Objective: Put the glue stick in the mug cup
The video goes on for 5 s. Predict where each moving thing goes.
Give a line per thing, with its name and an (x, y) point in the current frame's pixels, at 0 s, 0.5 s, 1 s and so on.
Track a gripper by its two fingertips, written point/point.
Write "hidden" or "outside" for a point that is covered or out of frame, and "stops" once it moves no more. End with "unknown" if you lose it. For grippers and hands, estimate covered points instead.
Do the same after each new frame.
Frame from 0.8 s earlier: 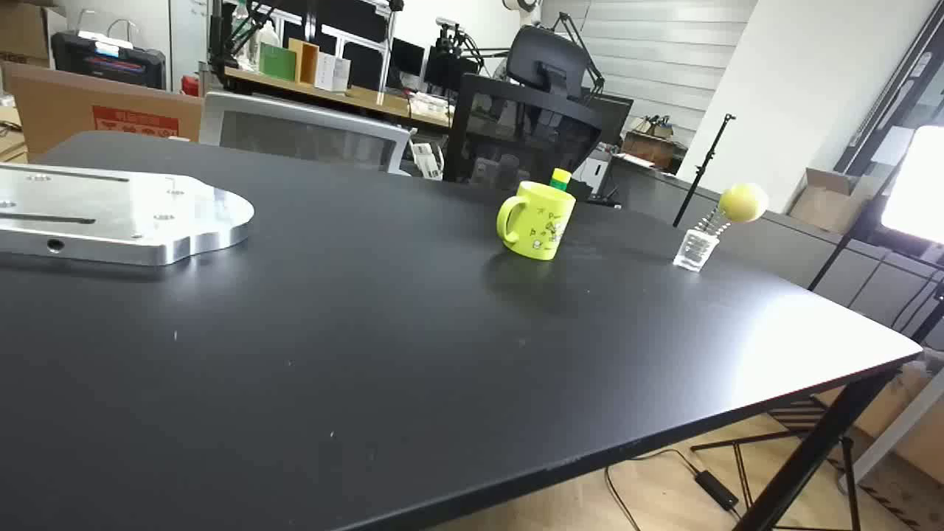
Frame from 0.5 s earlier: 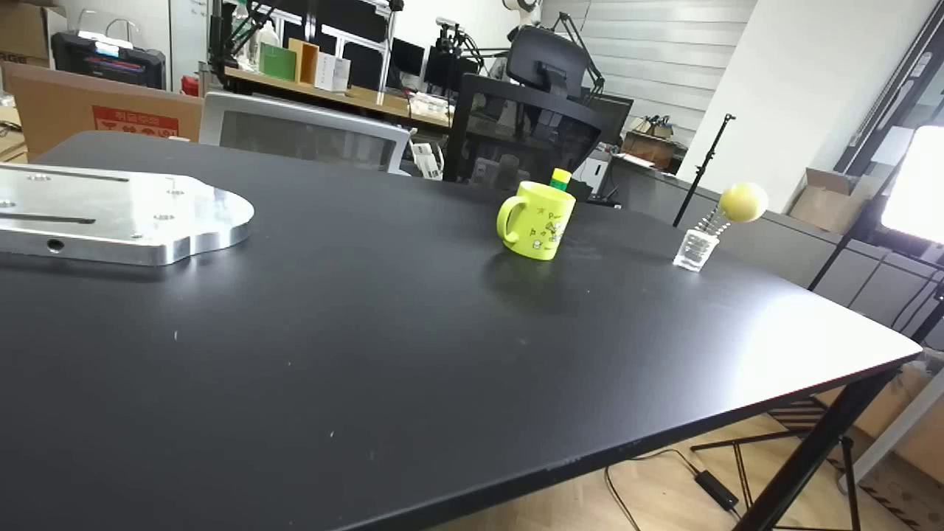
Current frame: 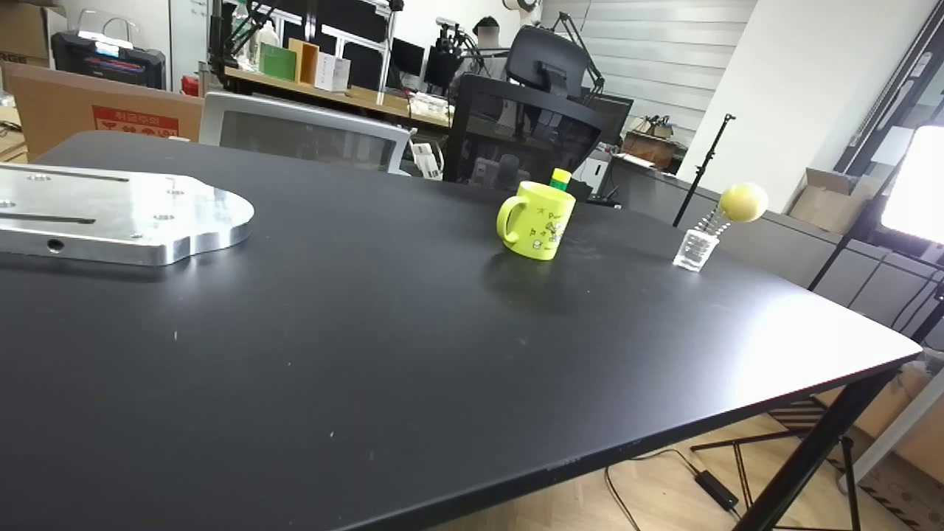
gripper: outside outside outside outside outside (917, 67)/(922, 36) (780, 94)/(773, 79) (701, 90)/(689, 80) (694, 89)/(681, 79) (686, 95)/(672, 86) (631, 126)/(616, 122)

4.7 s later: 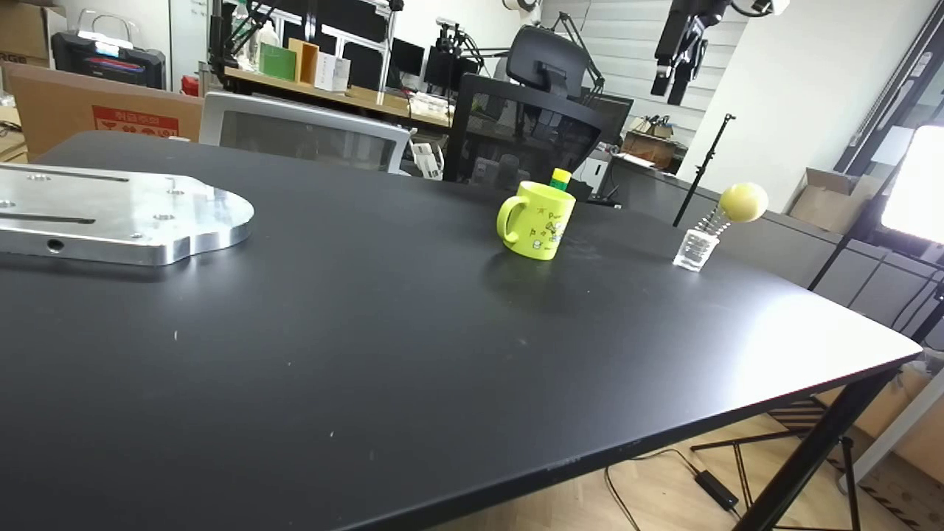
green and yellow glue stick: (549, 202) (549, 202) (549, 202) (549, 202) (549, 202) (550, 201) (555, 199) (581, 134) (597, 103) (587, 117) (568, 152)
gripper: (671, 105)/(656, 97) (614, 134)/(598, 129) (585, 144)/(569, 143) (572, 156)/(558, 156) (569, 174)/(555, 175) (559, 184)/(550, 186) (560, 183)/(555, 184) (583, 118)/(578, 118) (603, 83)/(599, 81) (587, 96)/(584, 94) (570, 129)/(568, 129)

